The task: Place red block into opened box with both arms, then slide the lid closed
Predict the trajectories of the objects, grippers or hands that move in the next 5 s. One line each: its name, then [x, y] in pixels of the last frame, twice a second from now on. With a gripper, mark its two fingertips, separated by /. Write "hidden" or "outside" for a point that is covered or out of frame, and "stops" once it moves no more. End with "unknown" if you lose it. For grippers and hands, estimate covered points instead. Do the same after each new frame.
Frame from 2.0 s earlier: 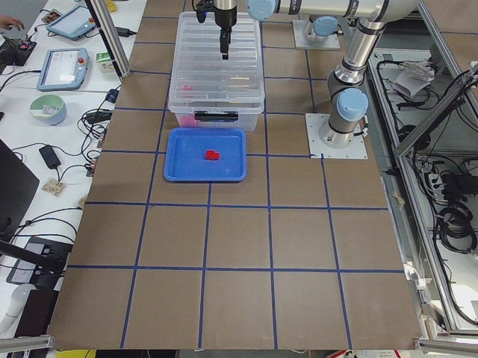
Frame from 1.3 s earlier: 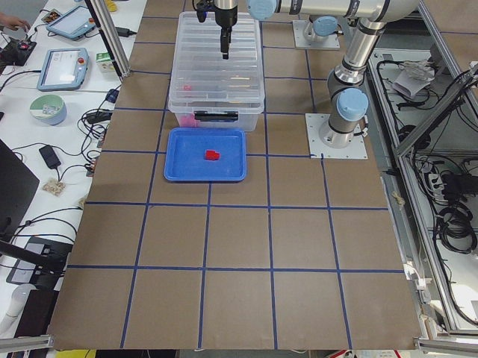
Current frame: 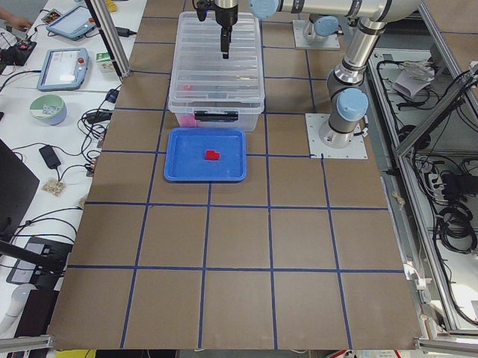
red block: [212, 155] [212, 155] [212, 155] [212, 155] [212, 155] [212, 155] [212, 155] [210, 152] [206, 147] [210, 130] [215, 111]
clear ribbed plastic lid: [217, 59] [218, 50] [218, 40] [219, 31] [219, 28] stops
black robot gripper: [226, 59]/[225, 54] [225, 75]/[224, 70] [224, 91]/[223, 86] [223, 108]/[223, 102] [210, 135]/[210, 130] [200, 158]/[201, 152] [204, 162]/[205, 156] [204, 160]/[205, 154] [200, 152]/[201, 148] [205, 135]/[206, 130] [211, 116]/[212, 111]

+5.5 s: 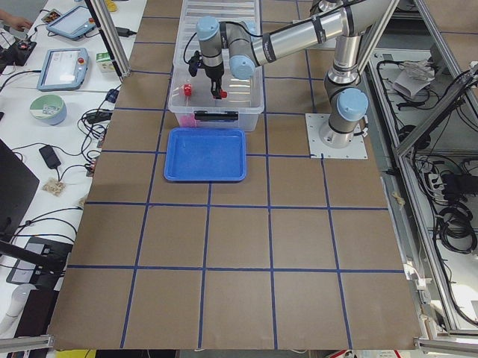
red block: [220, 94] [224, 102] [227, 107] hidden hidden hidden hidden hidden hidden hidden hidden
clear ribbed plastic lid: [220, 25] [220, 25] [220, 25] [220, 25] [220, 25] [219, 28] [219, 37] [218, 46] [218, 53] [217, 60] [217, 60]
black robot gripper: [217, 98]/[217, 94] [221, 105]/[221, 100] [223, 108]/[223, 104] [219, 107]/[219, 102] [217, 90]/[217, 85] [218, 70]/[218, 65] [219, 64]/[219, 59] [220, 58]/[220, 52] stops

